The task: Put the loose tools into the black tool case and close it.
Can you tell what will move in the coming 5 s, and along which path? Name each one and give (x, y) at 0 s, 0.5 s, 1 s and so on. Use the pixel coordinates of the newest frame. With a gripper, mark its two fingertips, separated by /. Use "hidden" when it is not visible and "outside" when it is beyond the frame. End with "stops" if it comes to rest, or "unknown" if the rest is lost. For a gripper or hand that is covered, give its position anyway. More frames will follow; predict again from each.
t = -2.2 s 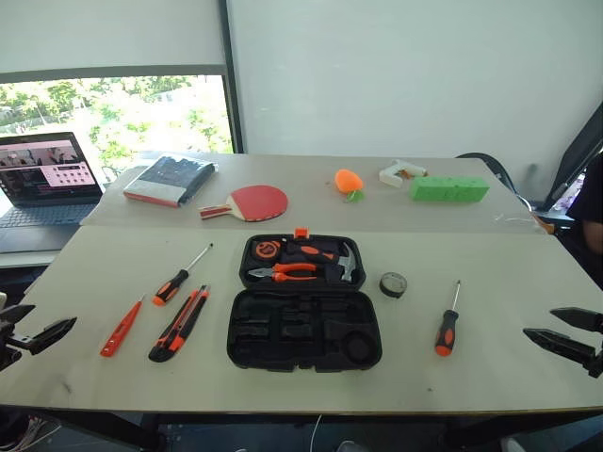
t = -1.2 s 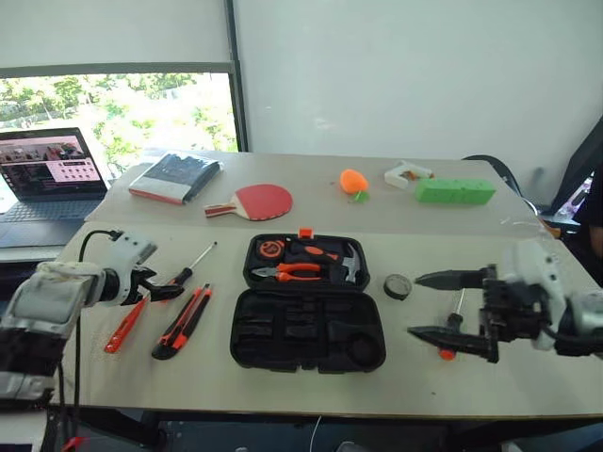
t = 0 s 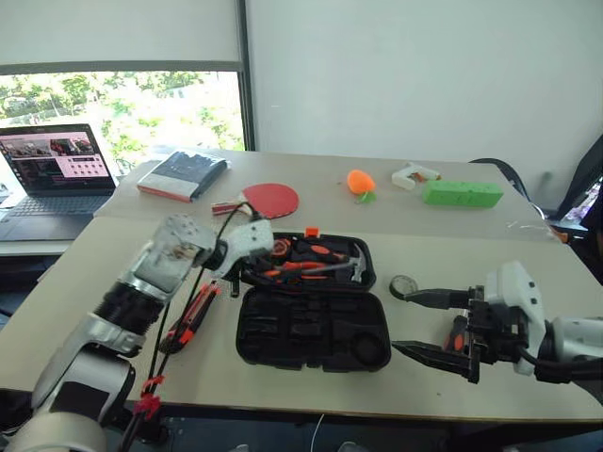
black and orange screwdriver: (301, 270) (300, 284) (301, 291) (301, 296) (302, 296) (295, 297) (289, 295) (294, 293) stops
left gripper: (282, 283)/(276, 273) (283, 289)/(279, 280) (286, 290)/(283, 282) (292, 293)/(289, 286) (299, 299)/(296, 292) (287, 295)/(284, 288) (204, 307)/(187, 298) (163, 319)/(138, 297) (242, 295)/(239, 255) (255, 301)/(258, 259) (258, 305)/(262, 261)
right gripper: (390, 343)/(401, 297) (386, 341)/(399, 297) (383, 339)/(397, 296) (380, 337)/(396, 296) (379, 337)/(396, 296) (376, 335)/(393, 293) (367, 328)/(378, 284) (381, 322)/(395, 286) (436, 336)/(473, 324) (457, 348)/(500, 351) (429, 334)/(460, 339)

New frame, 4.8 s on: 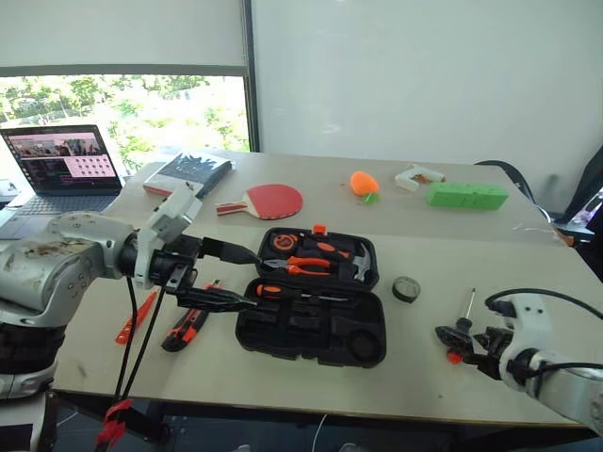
black and orange screwdriver: (462, 332) (420, 319) (368, 303) (336, 302) (336, 307) (338, 308) (335, 308) (330, 308) (328, 308) (329, 308) (336, 309)
left gripper: (258, 304)/(263, 261) (252, 309)/(257, 264) (242, 314)/(248, 270) (236, 319)/(242, 273) (239, 319)/(243, 272) (241, 314)/(245, 268) (240, 312)/(244, 266) (240, 312)/(243, 267) (224, 318)/(220, 277) (147, 335)/(123, 309) (100, 332)/(65, 320)
right gripper: (435, 329)/(473, 336) (409, 326)/(432, 325) (374, 313)/(384, 302) (353, 313)/(356, 295) (348, 316)/(351, 295) (331, 297)/(334, 286) (329, 306)/(334, 299) (322, 310)/(326, 303) (328, 308)/(330, 292) (367, 306)/(363, 257) (350, 311)/(347, 263)

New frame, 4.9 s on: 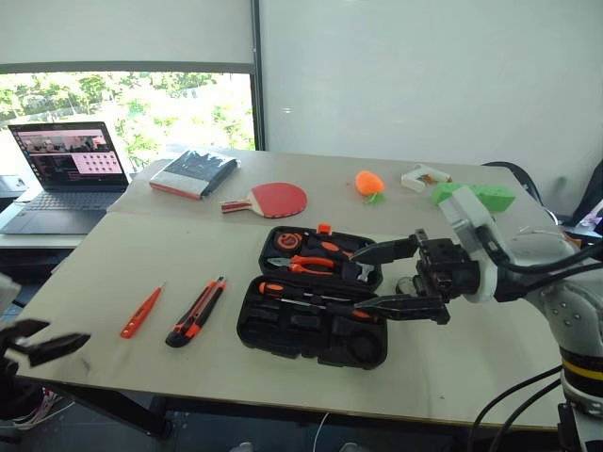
orange voltage tester pen: (141, 314) (135, 317) (138, 315) (139, 313) (186, 247) (279, 279) (285, 304) (285, 309) stops
left gripper: (91, 335)/(51, 323) (136, 318)/(122, 308) (148, 315)/(139, 305) (148, 313)/(140, 305) (187, 252)/(180, 243) (275, 285)/(270, 274) (281, 309)/(279, 299) (281, 314)/(280, 304) (279, 315)/(278, 305) (277, 315)/(267, 305) (282, 309)/(275, 303)
right gripper: (352, 306)/(349, 259) (342, 330)/(342, 279) (333, 340)/(336, 286) (333, 343)/(337, 288) (359, 347)/(367, 299) (355, 348)/(369, 301) (351, 344)/(368, 300) (348, 339)/(366, 297) (346, 331)/(364, 291) (339, 338)/(356, 299) (341, 337)/(358, 298)

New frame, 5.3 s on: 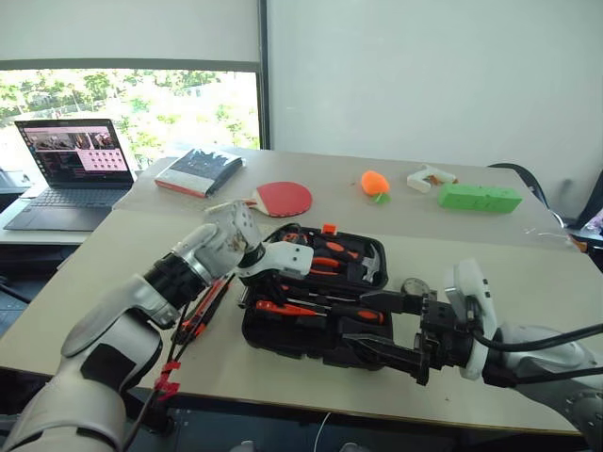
black and orange utility knife: (202, 312) (201, 312) (202, 312) (203, 313) (203, 312) (204, 311) (204, 311) (202, 309) (201, 307) (203, 298) (244, 313)
left gripper: (285, 305)/(280, 301) (285, 308)/(280, 304) (285, 309)/(281, 306) (285, 311)/(281, 307) (241, 312)/(229, 304) (186, 314)/(164, 299) (162, 307)/(133, 287) (178, 311)/(156, 294) (195, 314)/(179, 301) (207, 308)/(196, 296) (236, 323)/(228, 310)
right gripper: (342, 336)/(359, 298) (342, 335)/(359, 297) (342, 333)/(359, 296) (342, 331)/(359, 295) (346, 330)/(358, 291) (349, 329)/(357, 287) (351, 328)/(355, 284) (347, 330)/(353, 287) (342, 331)/(352, 289) (341, 332)/(353, 292) (353, 337)/(366, 297)

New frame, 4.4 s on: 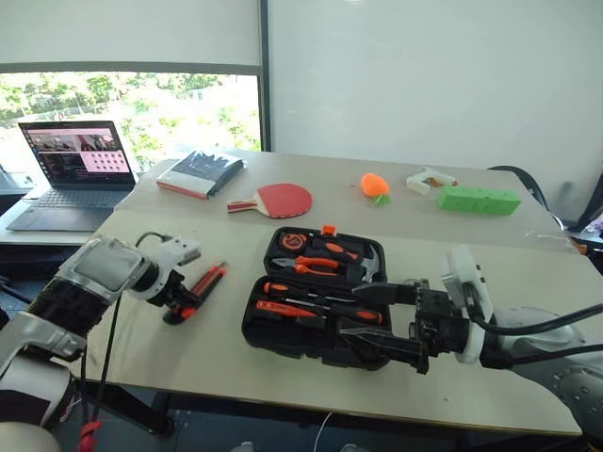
black and orange utility knife: (195, 295) (236, 310) (277, 326) (294, 334) (297, 336) stops
left gripper: (201, 305)/(189, 294) (230, 320)/(222, 307) (259, 334)/(254, 320) (274, 344)/(270, 327) (279, 350)/(274, 329) (287, 344)/(283, 332) (292, 344)/(288, 335) (296, 341)/(292, 334) (298, 333)/(293, 328) (295, 333)/(290, 328) (300, 331)/(295, 327)
right gripper: (339, 331)/(351, 291) (350, 336)/(364, 296) (361, 340)/(377, 300) (362, 339)/(377, 300) (359, 336)/(375, 298) stops

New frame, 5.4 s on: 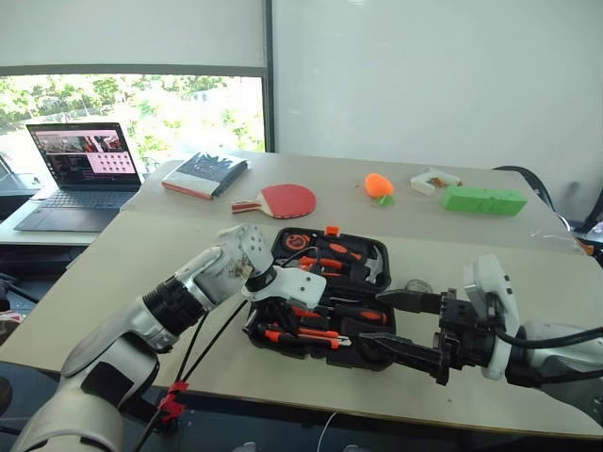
left gripper: (298, 335)/(293, 331) (296, 335)/(292, 331) (293, 334)/(289, 330) (294, 337)/(290, 333) (293, 345)/(288, 339) (294, 345)/(289, 339) (291, 345)/(286, 339) (305, 319)/(301, 311) (309, 284)/(307, 265) (269, 282)/(272, 244) (273, 282)/(274, 239)
right gripper: (358, 334)/(375, 297) (358, 333)/(376, 296) (356, 333)/(374, 297) (356, 336)/(373, 299) (356, 338)/(373, 300) (358, 337)/(375, 300) (358, 336)/(375, 300) (375, 337)/(396, 304) (411, 330)/(434, 301) (435, 309)/(453, 280) (407, 300)/(414, 282)

